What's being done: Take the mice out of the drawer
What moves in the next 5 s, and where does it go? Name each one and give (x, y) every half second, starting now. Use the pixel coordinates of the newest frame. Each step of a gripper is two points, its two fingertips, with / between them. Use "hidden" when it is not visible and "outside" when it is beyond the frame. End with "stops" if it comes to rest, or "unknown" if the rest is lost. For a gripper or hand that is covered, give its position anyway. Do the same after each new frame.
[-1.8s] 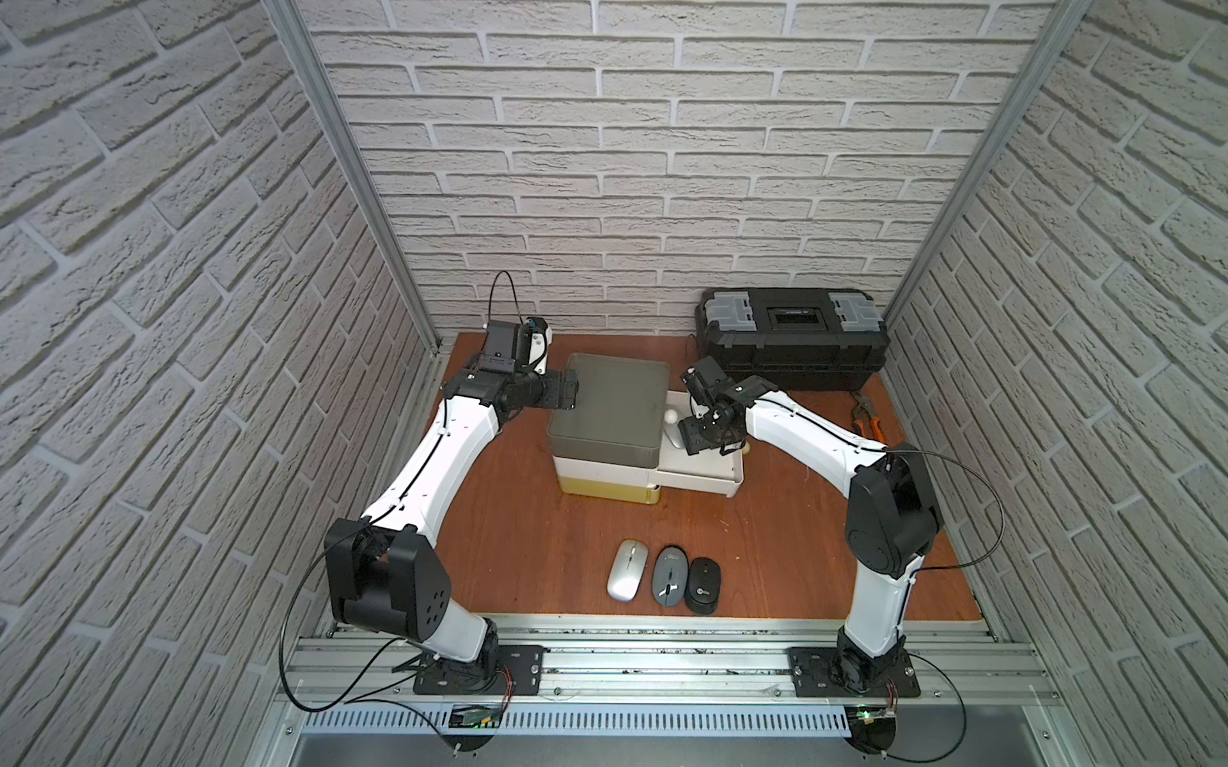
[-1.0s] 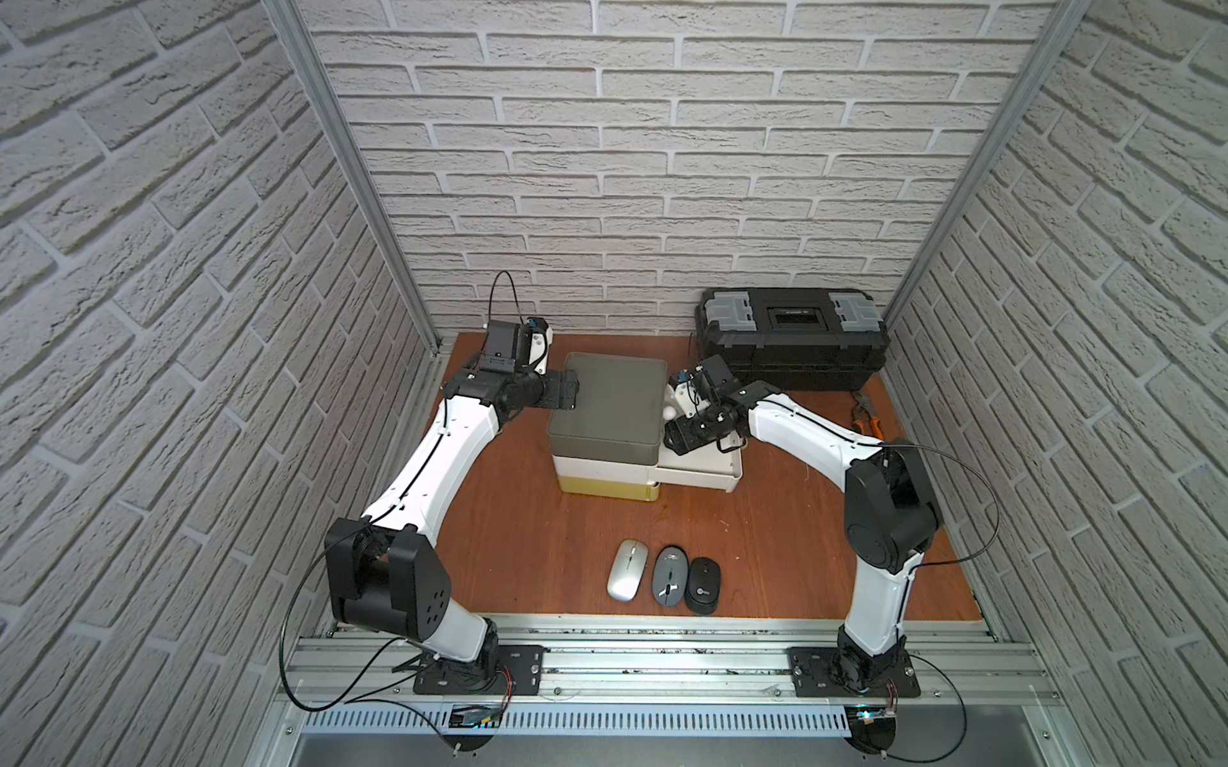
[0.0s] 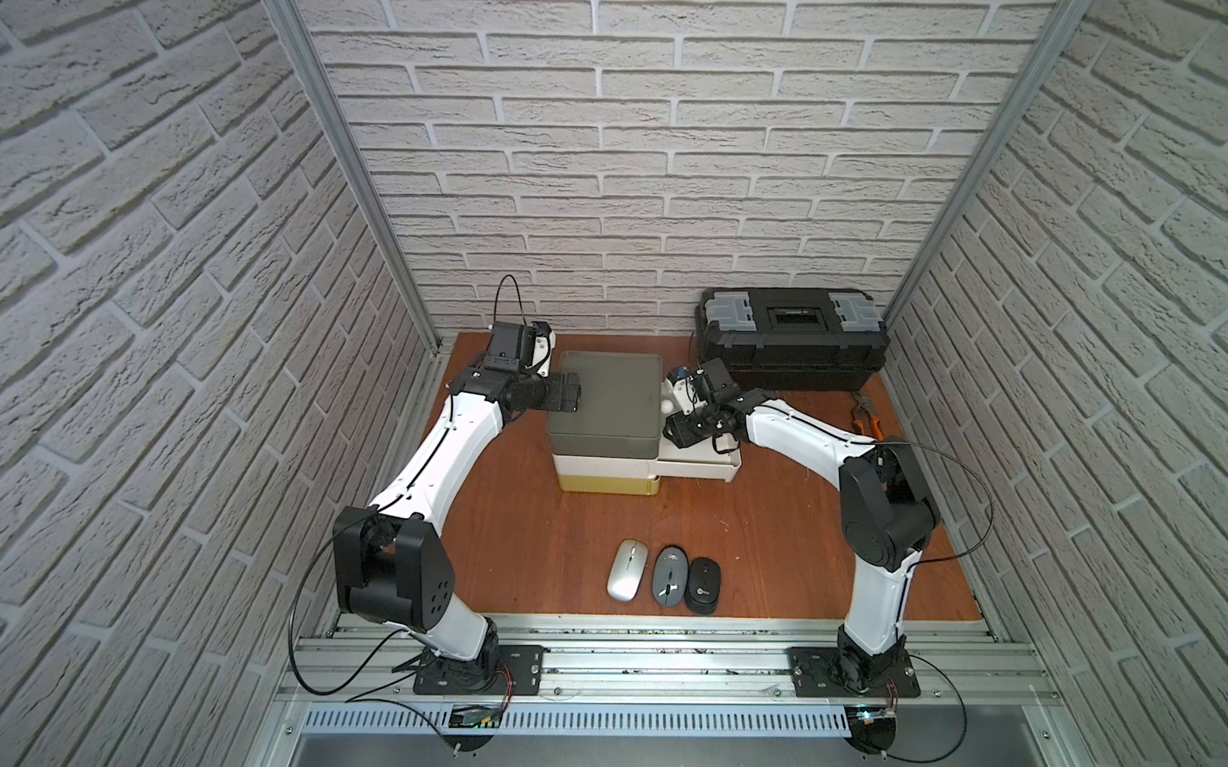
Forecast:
white drawer: (695, 430) (695, 430) (695, 430) (695, 430) (695, 430) (695, 430) (695, 430) (679, 430) (654, 430) (628, 430) (618, 430)
silver-white mouse: (679, 416) (691, 395) (766, 458) (761, 551) (738, 576) stops
robot's left gripper: (533, 389)/(579, 391) (537, 389)/(581, 392) (542, 386)/(586, 390) (549, 381)/(593, 387) (553, 382)/(597, 389) (553, 382)/(597, 389) (551, 382)/(595, 389) (549, 383)/(593, 392) (565, 374)/(606, 382) (585, 357)/(621, 365) (584, 359)/(616, 366)
robot's right gripper: (668, 431)/(687, 423) (694, 418)/(716, 410) (763, 483)/(791, 480) (764, 584)/(792, 583) (734, 599)/(761, 595) (712, 582)/(761, 571) (778, 467)/(832, 480) (746, 434)/(789, 443) (696, 438)/(737, 442) (675, 452)/(716, 453) (677, 454)/(710, 461)

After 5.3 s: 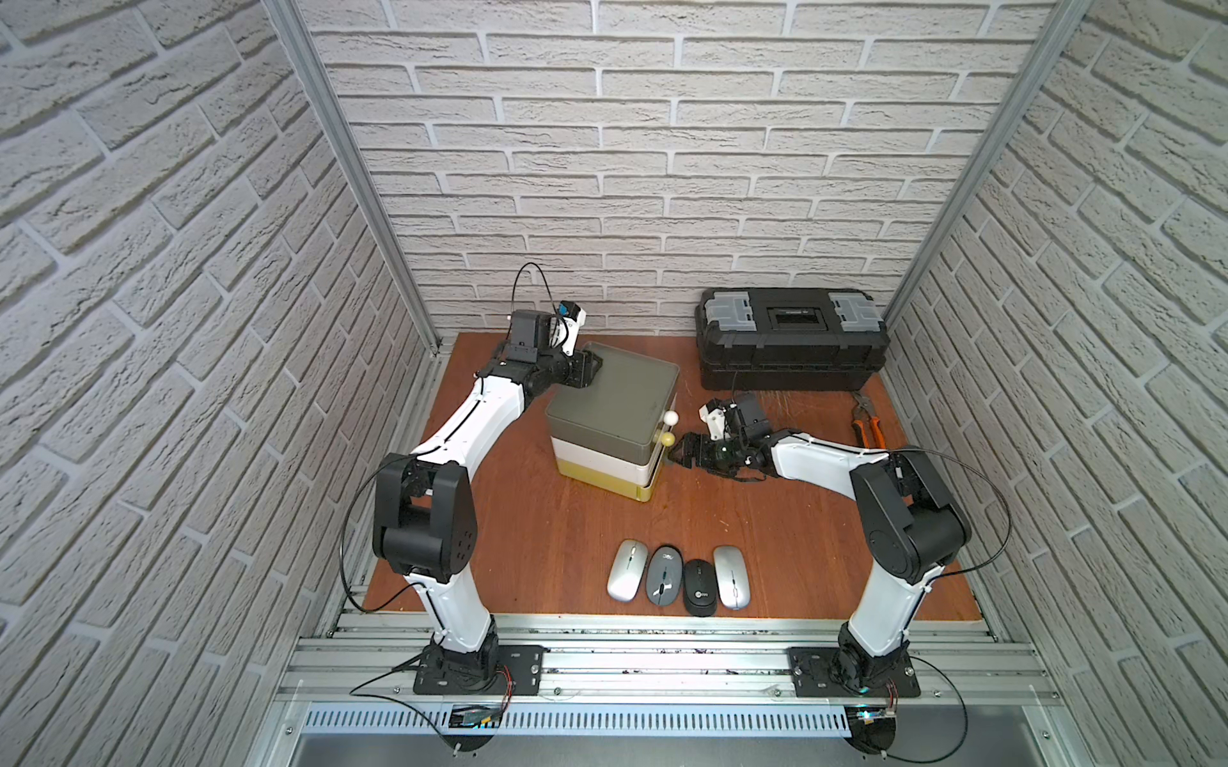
small drawer cabinet with grey top: (614, 422) (616, 422) (612, 424) (608, 424) (608, 423) (607, 422) (606, 420) (601, 410) (598, 401) stops
white drawer: (618, 430) (618, 430) (614, 431) (610, 431) (610, 431) (610, 430) (609, 428) (604, 418) (601, 411) stops
yellow drawer: (616, 453) (618, 453) (614, 454) (612, 454) (618, 455) (624, 456) (635, 456) (651, 453) (663, 449) stops
black mouse: hidden hidden hidden hidden hidden hidden (659, 465) (675, 462) (686, 460) stops
robot's left gripper: (582, 360)/(603, 365) (584, 360)/(586, 361) (585, 362)/(587, 362) (580, 361)/(582, 361) (578, 360)/(580, 361) (577, 360)/(580, 361) (570, 358)/(572, 358) (570, 342)/(572, 343) (564, 335)/(566, 336) (561, 334)/(566, 335) (534, 332)/(563, 338)
robot's right gripper: (669, 456)/(697, 464) (666, 460)/(692, 468) (662, 459)/(681, 466) (655, 460)/(666, 470) (653, 460)/(656, 468) (656, 460)/(658, 468) (682, 464)/(686, 472) (704, 463)/(707, 471) stops

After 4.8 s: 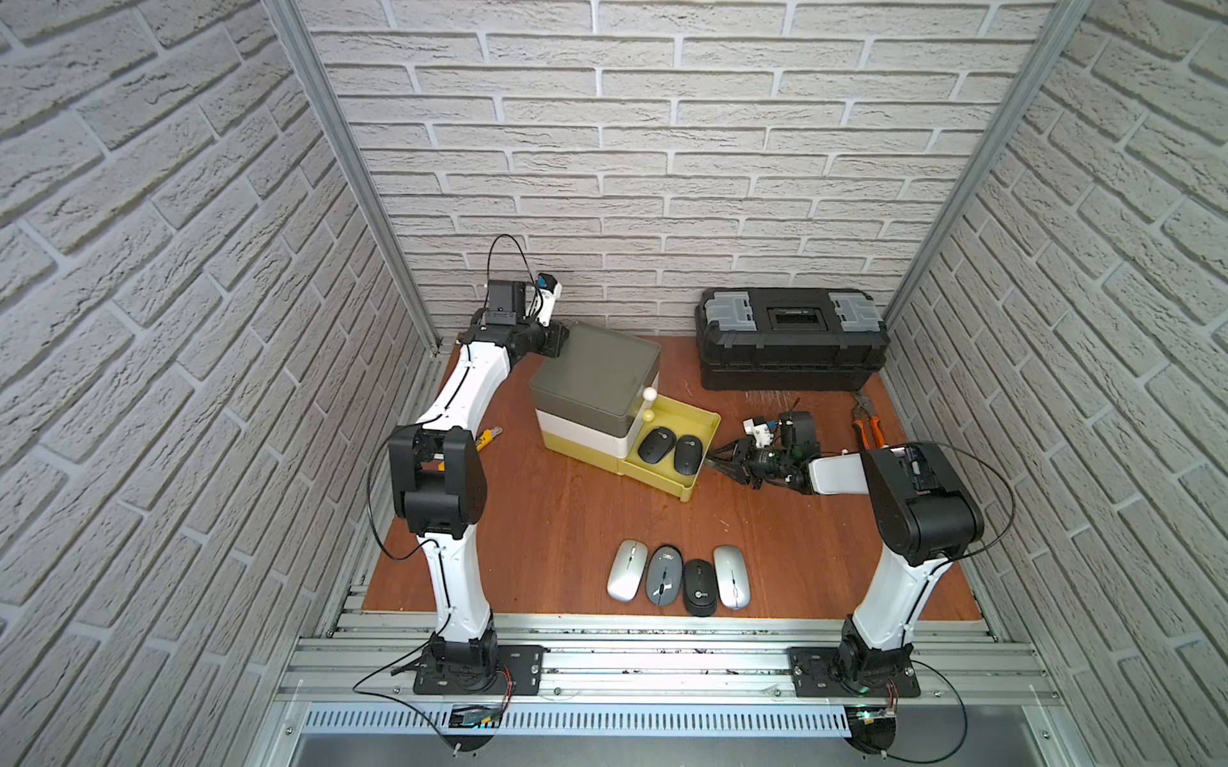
black mouse: (687, 454) (687, 456) (686, 455) (684, 451) (683, 449) (683, 449) (680, 447) (679, 446) (681, 442) (686, 435) (634, 521)
robot's left gripper: (554, 332)/(566, 335) (529, 322)/(567, 333) (661, 412)/(692, 438) (657, 422)/(695, 441) (671, 418)/(698, 426) (671, 439)/(698, 447) (666, 446)/(696, 456) (658, 449)/(688, 460) (666, 449)/(689, 459) (677, 412)/(702, 427) (609, 512)/(637, 526)
robot's right gripper: (709, 456)/(713, 463) (715, 459)/(725, 473) (761, 432)/(787, 459) (788, 433)/(815, 462) (786, 436)/(813, 465) stops

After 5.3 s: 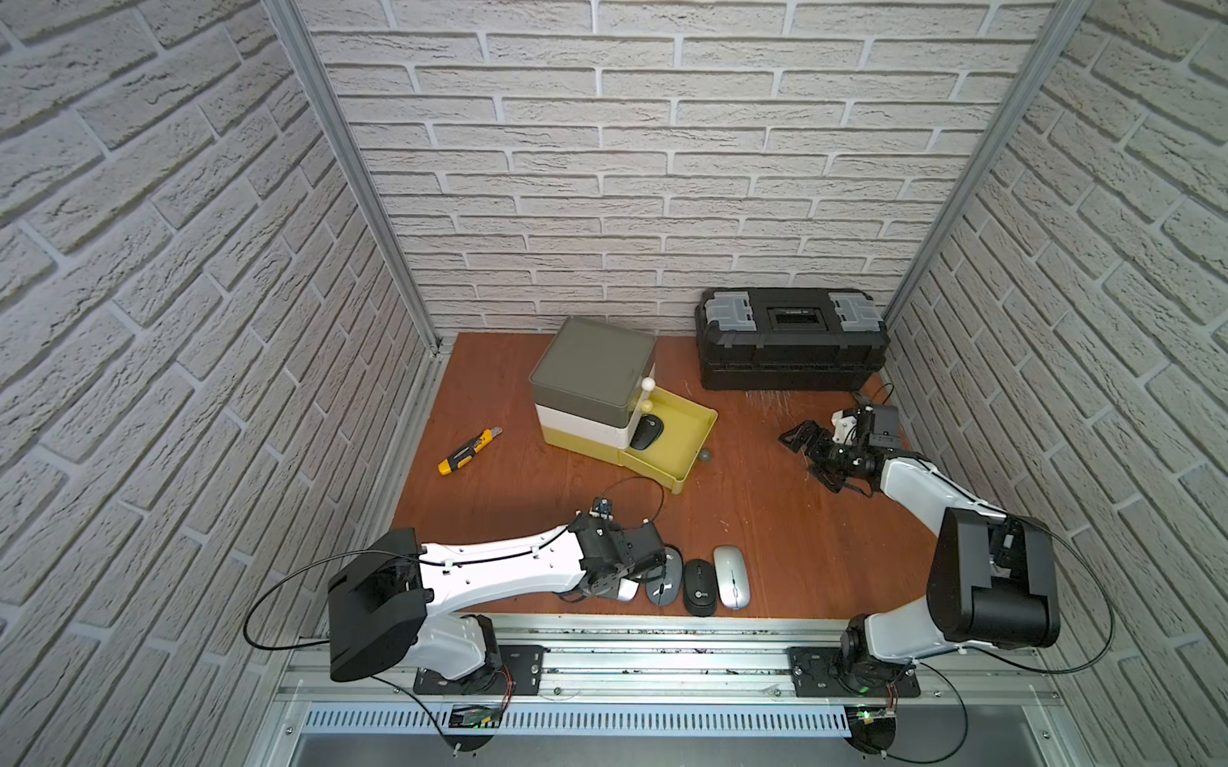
robot's left gripper: (568, 568)/(599, 573) (564, 578)/(596, 578) (556, 548)/(609, 548) (489, 571)/(542, 563) (510, 576)/(559, 572) (507, 568)/(557, 564) (527, 549)/(575, 548) (519, 494)/(570, 492) (468, 362)/(524, 358) (494, 357)/(543, 357) (503, 356)/(551, 356)
robot's right gripper: (779, 438)/(806, 467) (779, 439)/(805, 467) (778, 439)/(805, 467) (778, 439)/(805, 467) (778, 439)/(805, 467) (775, 439)/(802, 467) (766, 440)/(794, 466) (714, 434)/(744, 449) (656, 414)/(690, 418) (653, 431)/(689, 433) (639, 435)/(676, 435)

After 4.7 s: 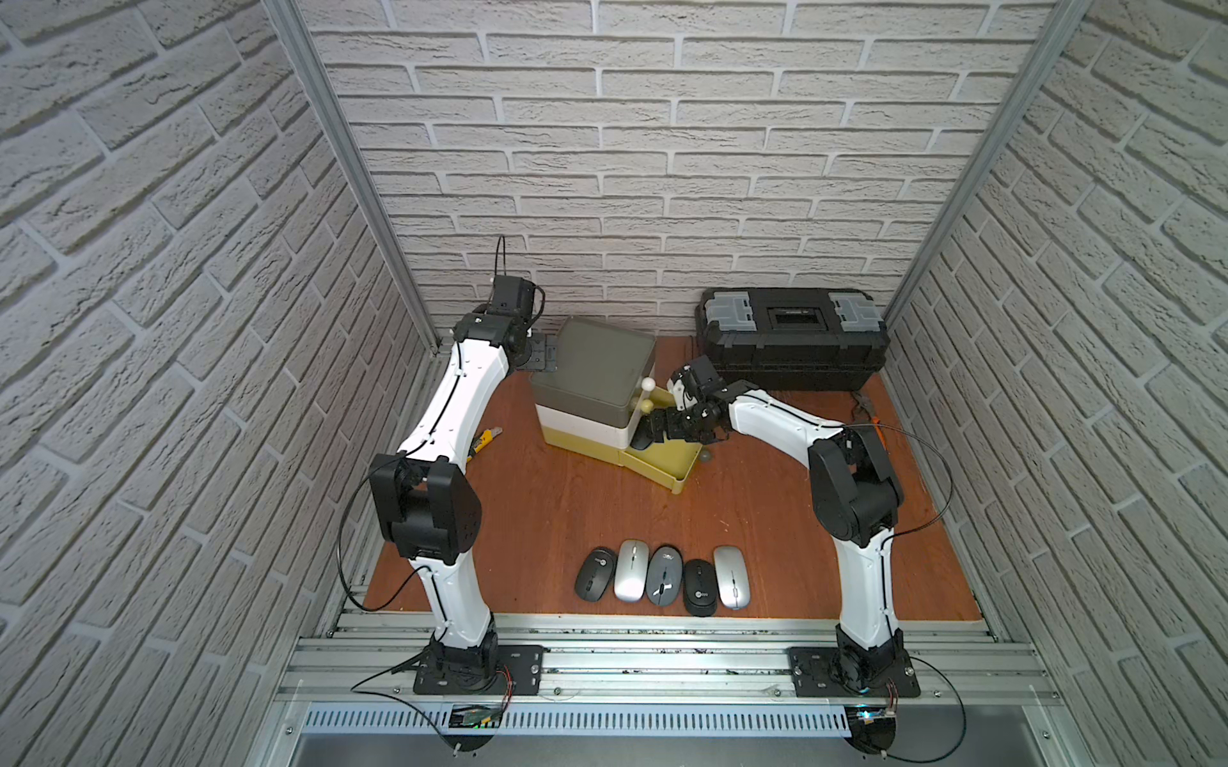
black mouse: (647, 431) (644, 431) (640, 431) (645, 431) (650, 430) (649, 429) (646, 434) (646, 435) (657, 430) (692, 437) (768, 514)
robot's right gripper: (648, 434)/(684, 435) (636, 436)/(674, 437) (633, 437)/(673, 437) (650, 433)/(691, 431) (652, 427)/(692, 427) (639, 428)/(679, 428) (639, 432)/(678, 433) (644, 430)/(667, 431) (654, 440)/(677, 440) (678, 413)/(704, 415) (770, 527)/(800, 529)

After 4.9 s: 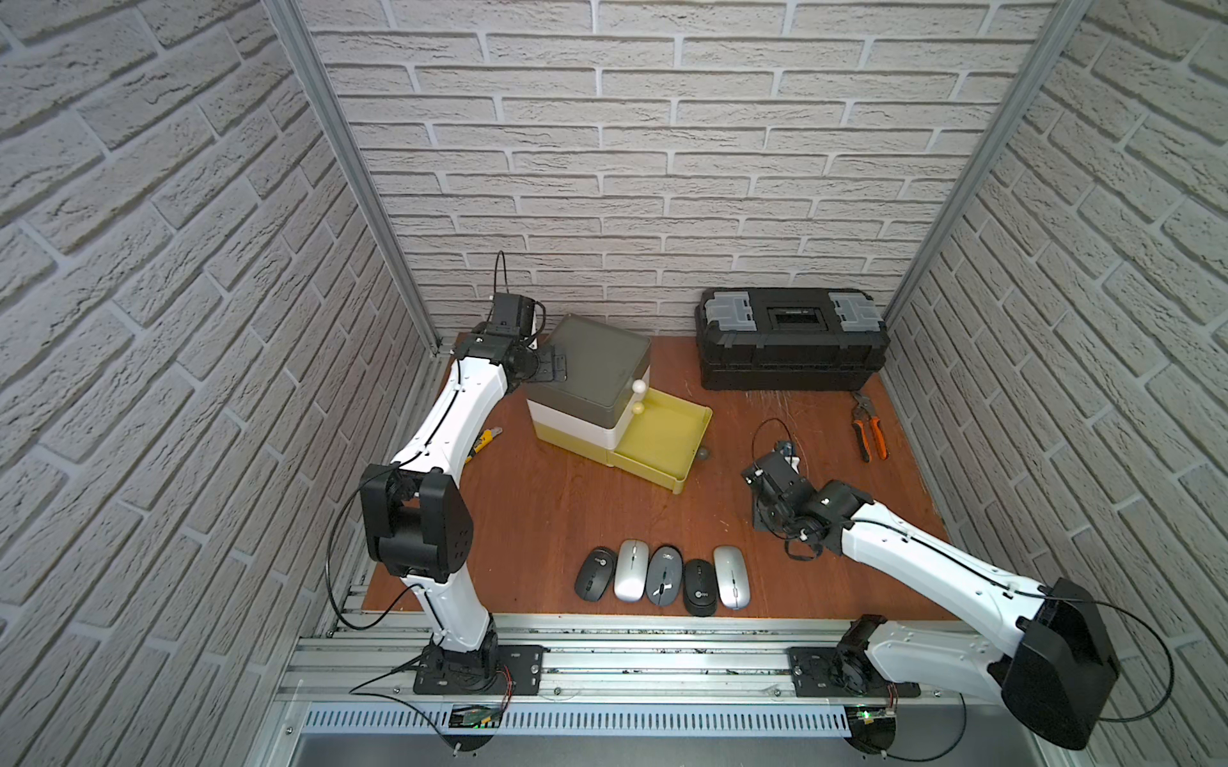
small drawer cabinet with grey top: (587, 389) (587, 389) (587, 389) (587, 389) (588, 389) (589, 389) (594, 387) (616, 386) stops
white drawer: (591, 399) (591, 399) (591, 399) (591, 399) (592, 399) (593, 399) (598, 397) (618, 395) stops
yellow drawer: (658, 437) (658, 437) (658, 437) (658, 437) (656, 436) (652, 434) (636, 427) (622, 418) stops
black mouse: (767, 504) (772, 551) (772, 572) stops
robot's left gripper: (512, 369)/(559, 365) (515, 369)/(562, 366) (521, 367)/(567, 364) (521, 366)/(567, 364) (521, 366)/(567, 364) (527, 366)/(573, 364) (535, 365)/(580, 362) (563, 363)/(607, 363) (549, 351)/(596, 349) (436, 439)/(489, 429) (458, 462)/(504, 457)
robot's right gripper: (758, 505)/(788, 507) (769, 571)/(798, 572) (757, 572)/(796, 571) (776, 533)/(827, 537) (779, 529)/(828, 538) (714, 467)/(756, 468) (669, 448)/(705, 453) (658, 434)/(691, 440) (713, 427)/(756, 433) (756, 407)/(804, 414) (793, 410)/(843, 420)

